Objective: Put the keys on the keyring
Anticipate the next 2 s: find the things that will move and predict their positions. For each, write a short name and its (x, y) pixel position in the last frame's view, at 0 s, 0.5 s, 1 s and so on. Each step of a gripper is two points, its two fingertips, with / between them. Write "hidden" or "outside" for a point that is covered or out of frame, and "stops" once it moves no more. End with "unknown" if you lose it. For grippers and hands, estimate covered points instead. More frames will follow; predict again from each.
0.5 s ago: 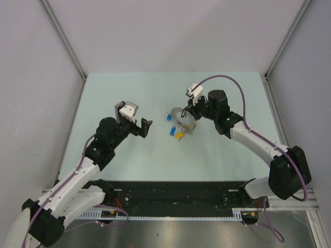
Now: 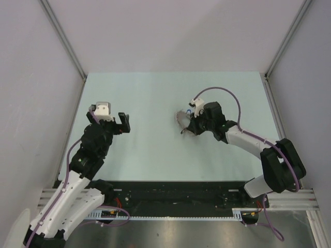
metal keyring disc with tagged keys: (189, 123) (190, 127) (191, 132) stops
robot's left gripper: (107, 114)/(127, 115) (99, 124)/(119, 123) (90, 130)/(109, 126) (86, 131)/(106, 127) (86, 130)/(105, 126)
robot's right gripper: (188, 128)/(188, 128) (184, 142)/(193, 139) (216, 115)/(235, 114) (240, 118)/(262, 119) (240, 119)/(261, 121)

